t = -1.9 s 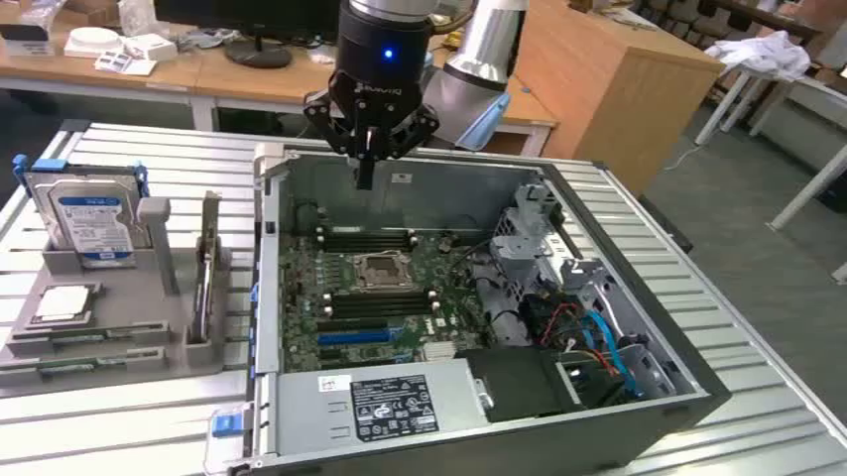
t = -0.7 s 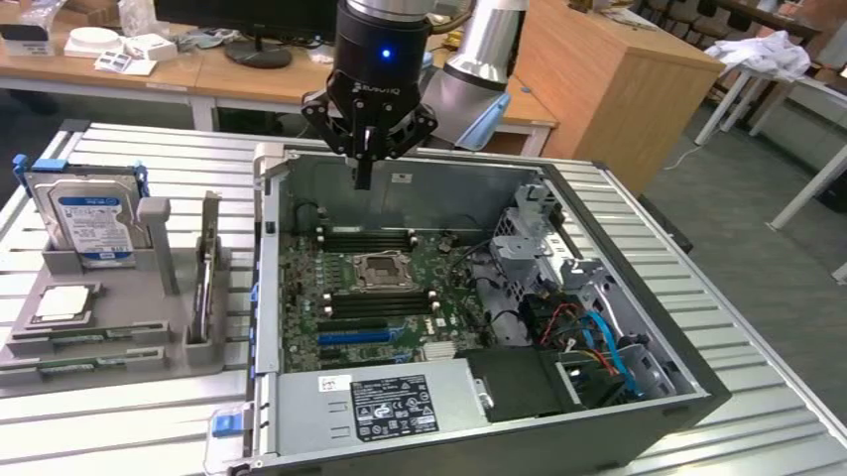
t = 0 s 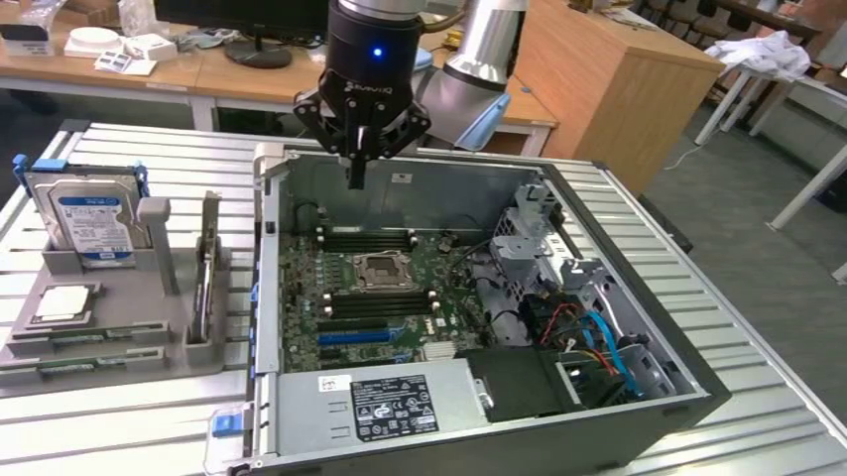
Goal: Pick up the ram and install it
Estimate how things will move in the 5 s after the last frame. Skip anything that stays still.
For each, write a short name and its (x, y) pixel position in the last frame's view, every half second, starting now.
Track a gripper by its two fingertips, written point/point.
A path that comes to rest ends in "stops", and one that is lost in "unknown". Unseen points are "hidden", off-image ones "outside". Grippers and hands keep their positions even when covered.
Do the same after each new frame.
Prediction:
gripper: (353, 183)/(353, 183) (346, 183)/(346, 183) (339, 183)/(339, 183) (331, 182)/(331, 182) (322, 181)/(322, 181) (312, 180)/(311, 180) (301, 179)/(301, 179) (290, 178)/(290, 178) (279, 178)/(278, 178) (262, 177)/(262, 177) (247, 176)/(247, 176)

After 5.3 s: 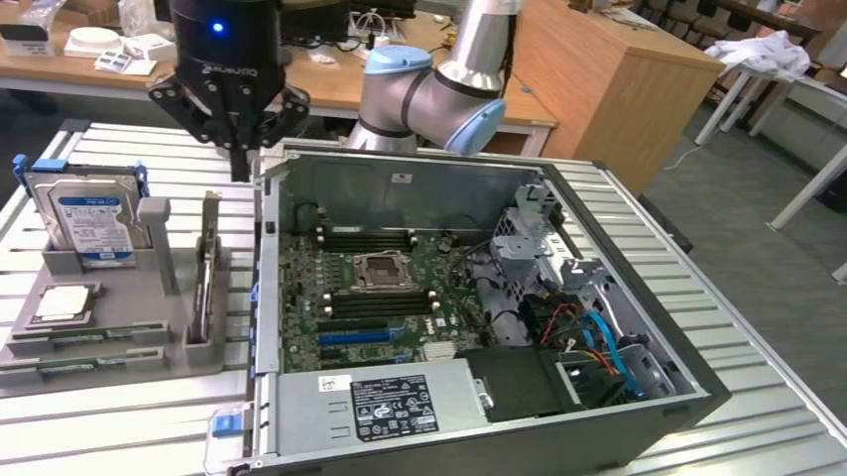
gripper: (239, 175)/(239, 175) (222, 174)/(222, 174) (204, 173)/(203, 173) (187, 172)/(187, 172) (170, 171)/(169, 171) (154, 170)/(154, 170) (140, 169)/(140, 169) (127, 168)/(126, 168) (112, 168)/(112, 168) (98, 167)/(98, 167) (85, 166)/(85, 166)

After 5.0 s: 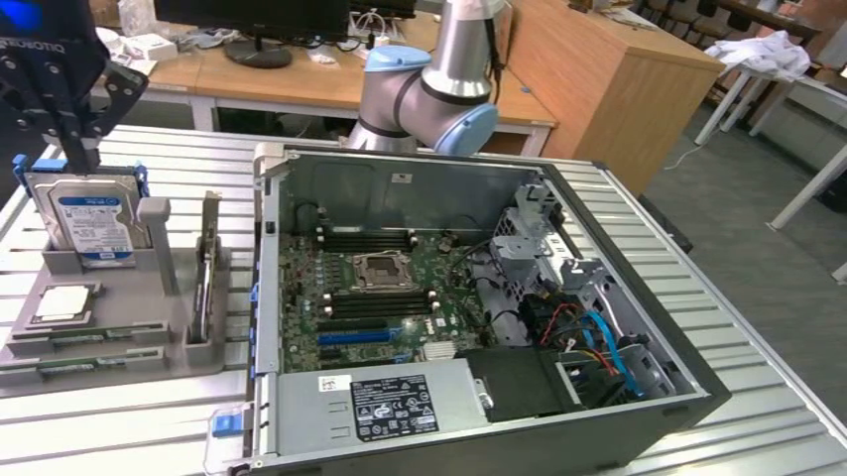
gripper: (85, 166)/(85, 166) (74, 165)/(74, 165) (70, 165)/(69, 165) (69, 166)/(69, 166) (69, 167)/(68, 167) (67, 169)/(67, 169) (66, 171)/(66, 171) (65, 172)/(65, 172) stops

